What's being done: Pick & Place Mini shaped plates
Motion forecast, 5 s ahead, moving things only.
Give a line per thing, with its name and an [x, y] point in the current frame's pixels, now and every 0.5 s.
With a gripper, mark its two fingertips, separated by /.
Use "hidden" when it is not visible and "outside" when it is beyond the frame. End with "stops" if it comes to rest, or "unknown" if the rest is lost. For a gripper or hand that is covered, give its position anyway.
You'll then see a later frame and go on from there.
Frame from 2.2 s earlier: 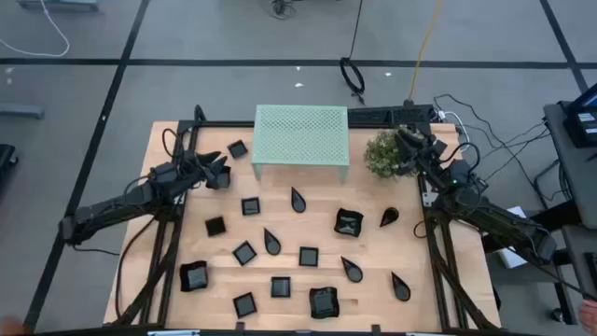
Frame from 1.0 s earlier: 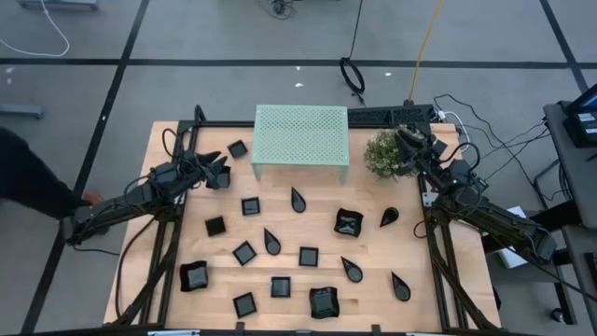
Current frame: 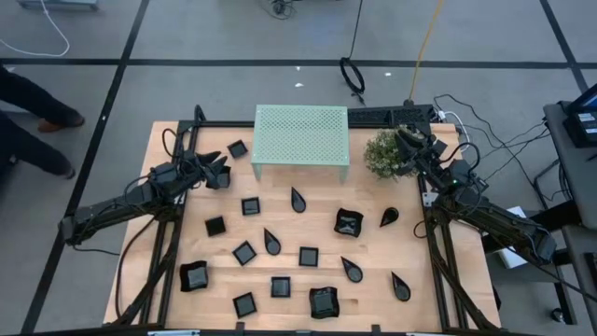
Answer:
robot's right gripper: [395, 135]/[398, 132] [395, 135]/[398, 132] [395, 135]/[398, 132] [395, 135]/[398, 132] [396, 135]/[398, 132] [396, 134]/[399, 131] [397, 133]/[399, 130] [387, 125]/[390, 122] [363, 145]/[366, 141] [354, 156]/[356, 152] [343, 178]/[345, 174]

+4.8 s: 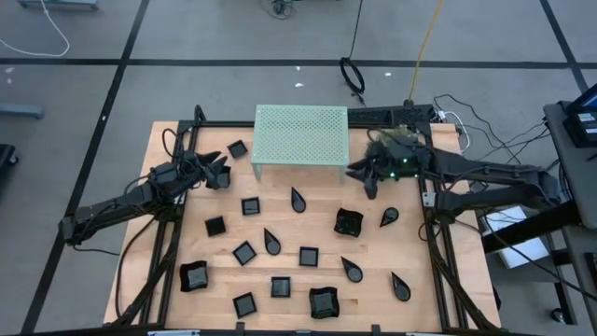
black wavy square plate: [349, 222] [349, 222] [349, 222] [349, 222] [349, 222] [348, 223] [343, 221] [329, 202] [330, 170] [330, 138] [330, 132]
robot's right gripper: [346, 173]/[348, 169] [345, 188]/[346, 182] [356, 204]/[357, 199] [348, 217]/[349, 211] [349, 218]/[350, 208] [348, 217]/[349, 213] [345, 215]/[345, 215] [329, 184]/[329, 184] [337, 131]/[337, 131] [340, 128]/[340, 128] [341, 123]/[348, 119]

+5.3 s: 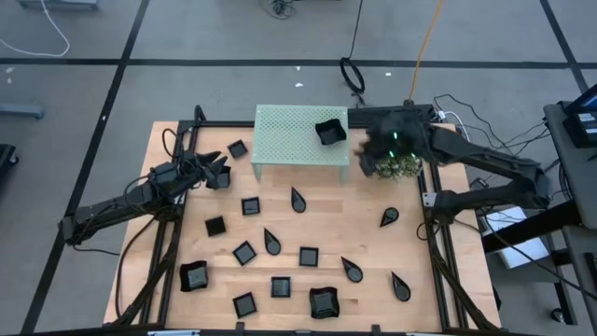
black teardrop plate: [400, 287] [400, 287] [400, 287] [400, 287] [400, 287] [400, 287] [401, 287] [389, 268] [364, 224] [348, 208] [332, 193]
robot's right gripper: [354, 155]/[359, 149] [386, 239]/[389, 234] [399, 279]/[404, 275] [406, 281]/[411, 276] [403, 285]/[407, 280] [402, 288]/[405, 283] [402, 287]/[402, 286] [393, 270]/[393, 270] [365, 221]/[365, 221] [342, 194]/[342, 194] [333, 190]/[333, 190]

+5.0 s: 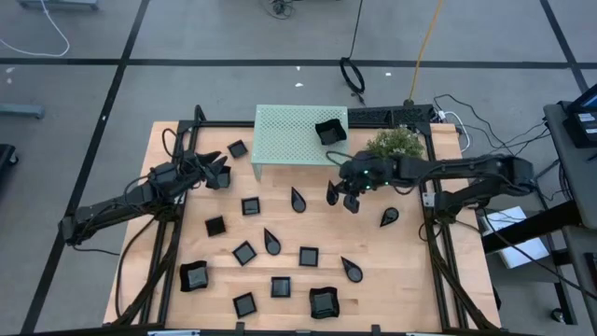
black teardrop plate: [332, 193] [334, 202] [334, 211] [332, 213] stops
robot's left gripper: [222, 152]/[227, 157] [220, 147]/[224, 151] [220, 146]/[222, 149] [224, 152]/[225, 156] [225, 157]/[224, 165] [271, 179]/[271, 191] [293, 194]/[288, 204] [295, 204]/[287, 209] [299, 200]/[292, 205] [296, 207]/[296, 207] [301, 209]/[300, 209]
robot's right gripper: [333, 190]/[333, 190] [335, 199]/[335, 199] [335, 208]/[335, 208] [334, 211]/[334, 208] [334, 206]/[335, 200] [341, 196]/[342, 191] [351, 202]/[352, 197] stops

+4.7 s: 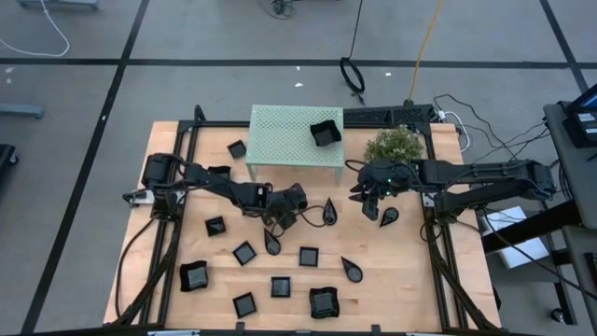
black teardrop plate: [299, 202] [309, 201] [308, 149] hidden hidden hidden hidden [301, 133] stops
robot's left gripper: [296, 207]/[296, 208] [309, 206]/[309, 206] [311, 155]/[311, 155] [300, 143]/[300, 143] [303, 130]/[303, 130] [305, 133]/[306, 133] [304, 130]/[307, 133] [303, 129]/[308, 136] [314, 197]/[310, 205] [329, 216]/[323, 221] [332, 219]/[326, 223]

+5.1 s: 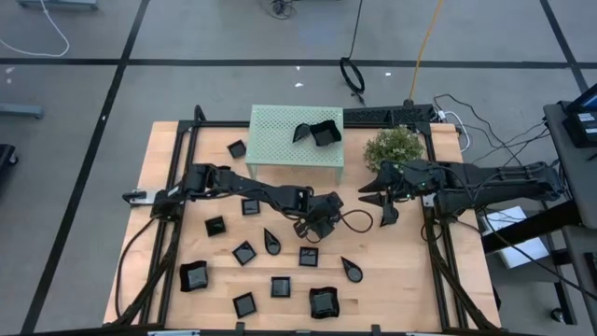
robot's left gripper: [332, 217]/[326, 222] [329, 216]/[326, 220] [328, 215]/[328, 215] [333, 209]/[333, 209] [317, 150]/[318, 150] [306, 130]/[306, 130] [304, 127]/[304, 127] [304, 127]/[305, 127] [304, 127]/[304, 127] [306, 125]/[306, 125] [308, 131]/[311, 133]
robot's right gripper: [359, 198]/[360, 192] [359, 198]/[360, 192] [359, 198]/[359, 192] [362, 197]/[362, 191] [377, 189]/[376, 182] [378, 189]/[377, 182] [383, 184]/[383, 177] [391, 181]/[391, 174] stops

